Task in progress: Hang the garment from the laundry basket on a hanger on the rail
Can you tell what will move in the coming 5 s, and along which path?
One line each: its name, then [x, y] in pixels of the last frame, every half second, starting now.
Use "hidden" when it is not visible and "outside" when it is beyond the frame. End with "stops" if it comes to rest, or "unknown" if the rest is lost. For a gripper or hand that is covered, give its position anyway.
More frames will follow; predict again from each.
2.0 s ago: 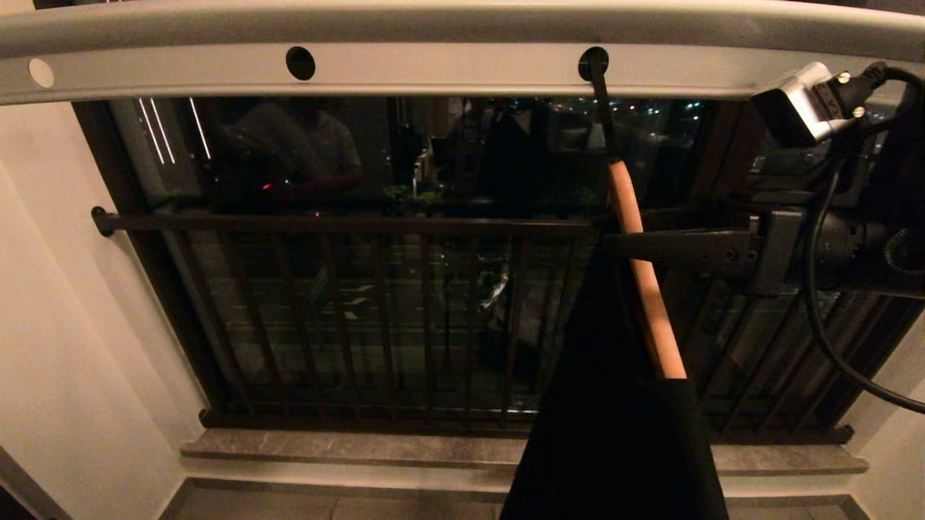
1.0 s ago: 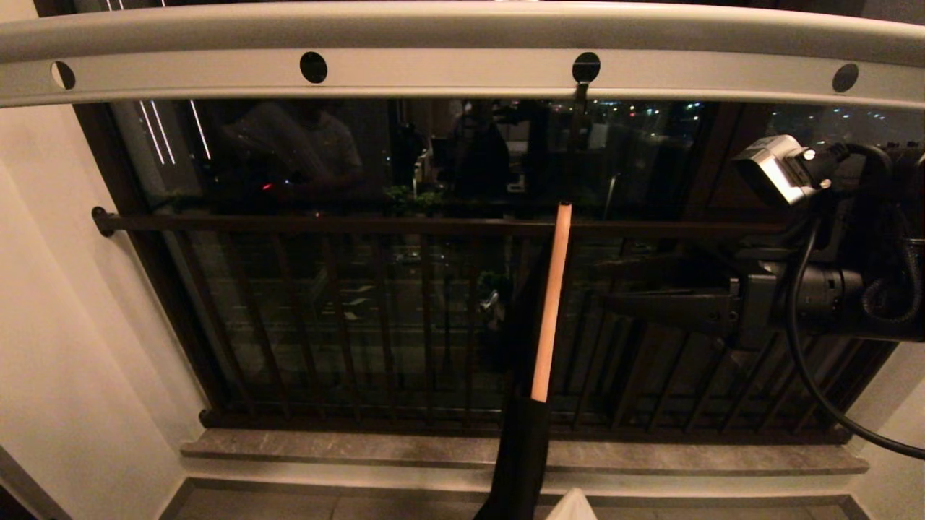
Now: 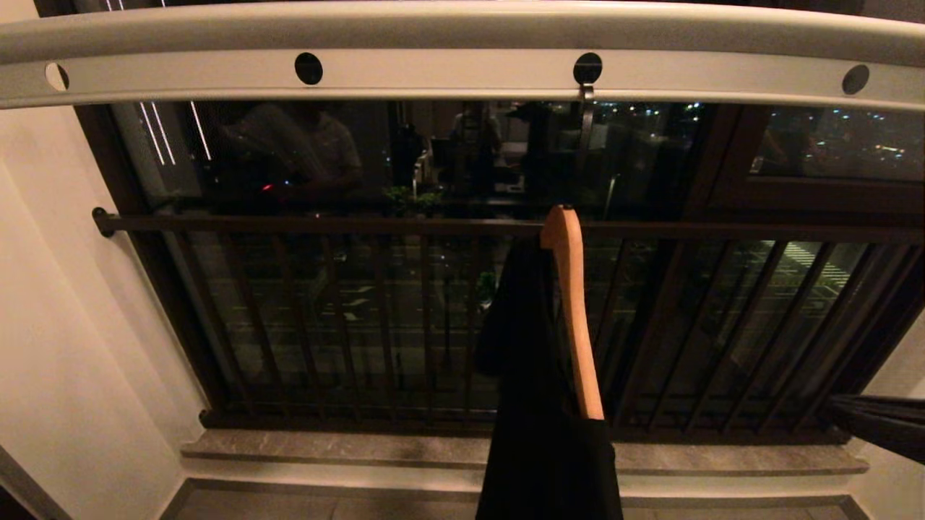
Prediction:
black T-shirt on wooden hanger: [545, 387] [561, 389] [558, 390] [547, 383] [568, 387] [567, 386] [561, 384] [575, 374] [590, 363] [602, 347] [636, 327]
robot's right gripper: [857, 424] outside stops

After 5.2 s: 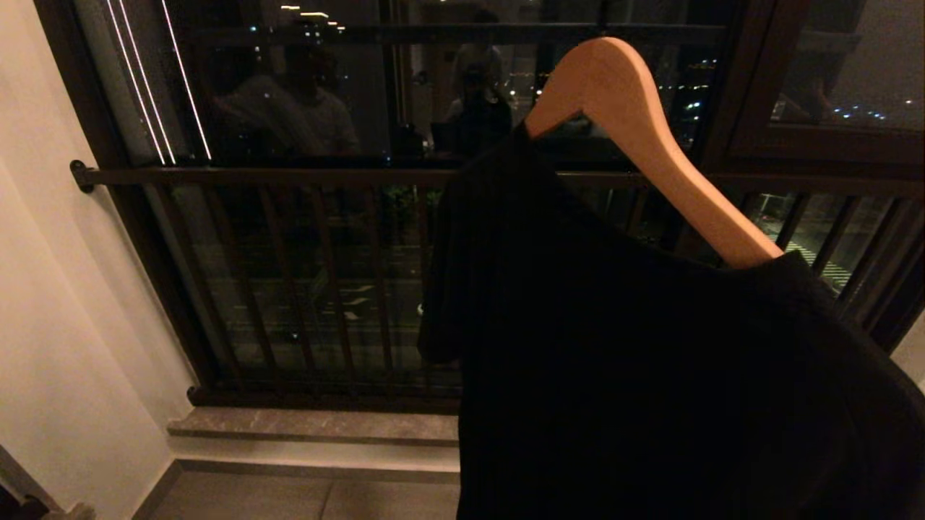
black T-shirt on wooden hanger: [658, 318] [675, 284] [678, 261] [684, 250] [683, 241] [690, 245] [696, 251] [699, 251] [706, 251] [715, 260] [724, 268]
white printed T-shirt on wooden hanger: hidden hidden [711, 513] [672, 516] [661, 507] [645, 512] hidden hidden [655, 506] [650, 513] hidden

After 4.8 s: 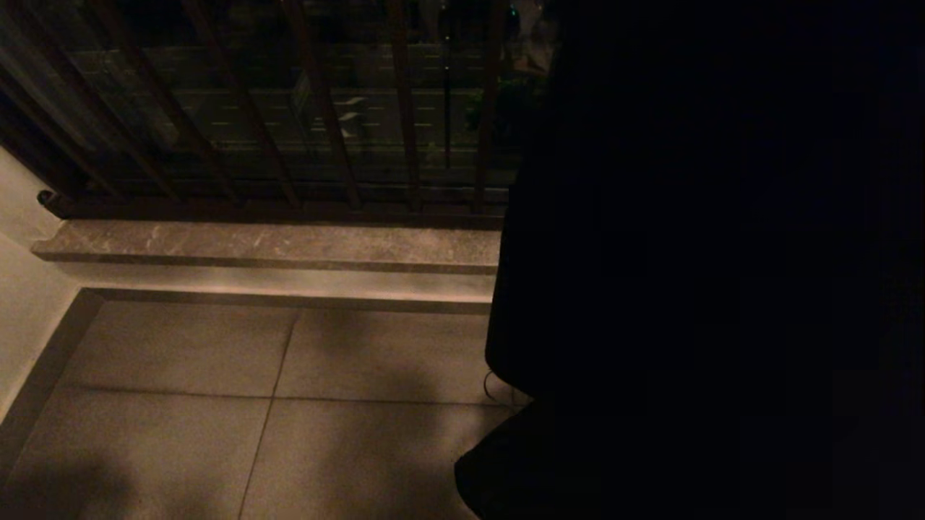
black T-shirt on wooden hanger: [715, 263] [736, 277] [758, 291] [758, 296] [762, 314] [783, 360] [786, 383] [782, 346] [773, 316] [762, 306] [759, 315]
white printed T-shirt on wooden hanger: hidden hidden [687, 433] [687, 433] [687, 433] [687, 433] [687, 433] [687, 433] [694, 430] [708, 422] hidden
robot's right gripper: outside outside outside outside [903, 512] [700, 456] [625, 448] [608, 465] [605, 470] [683, 416] [898, 339]

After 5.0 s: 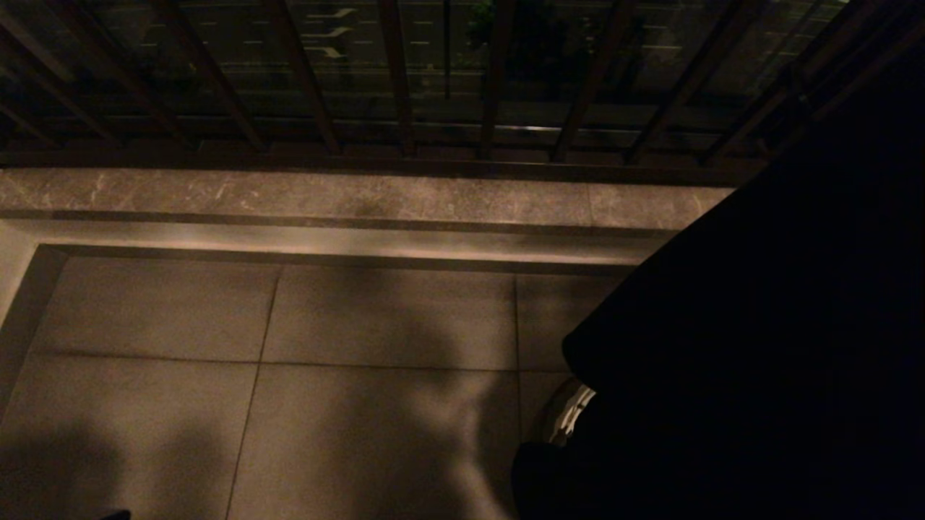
black T-shirt on wooden hanger: [759, 315] [759, 310] [759, 296] [757, 293] [755, 290] [751, 285] [746, 277] [735, 267] [721, 261] [708, 255] [694, 248]
robot's right gripper: [898, 339] outside stops

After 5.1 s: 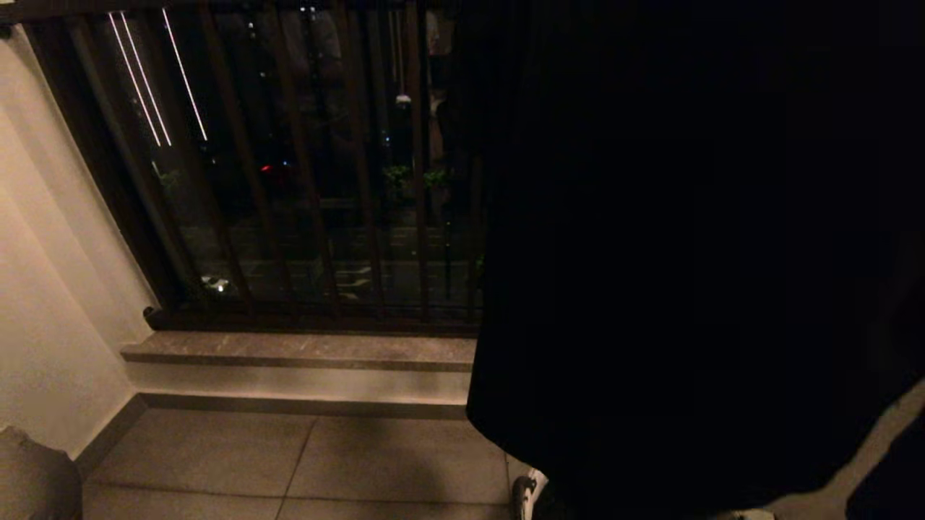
black T-shirt on wooden hanger: [691, 246] [676, 243] [669, 245] [675, 253] [679, 262] [679, 271] [682, 272] [617, 274] [528, 277] [519, 277] [538, 277]
white printed T-shirt on wooden hanger: hidden hidden hidden hidden hidden [899, 217] [891, 228] [864, 259] [831, 296] [801, 274] [788, 267]

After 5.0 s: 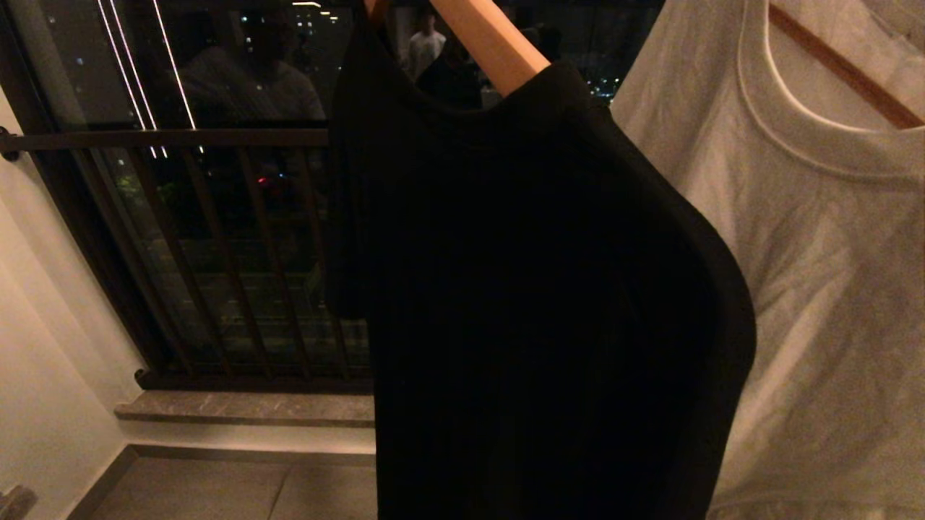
black T-shirt on wooden hanger: [538, 277] [527, 275] [513, 274] [521, 274] [538, 274] [532, 274] [535, 274] [531, 274] [529, 274] [536, 274] [525, 274]
white printed T-shirt on wooden hanger: [788, 267] [782, 267] [781, 263] [778, 260] [778, 260] [774, 260] [769, 260] [761, 259] [750, 257] stops
robot's right gripper: outside outside outside outside outside outside outside [795, 3] [778, 9] [772, 14] [767, 22]

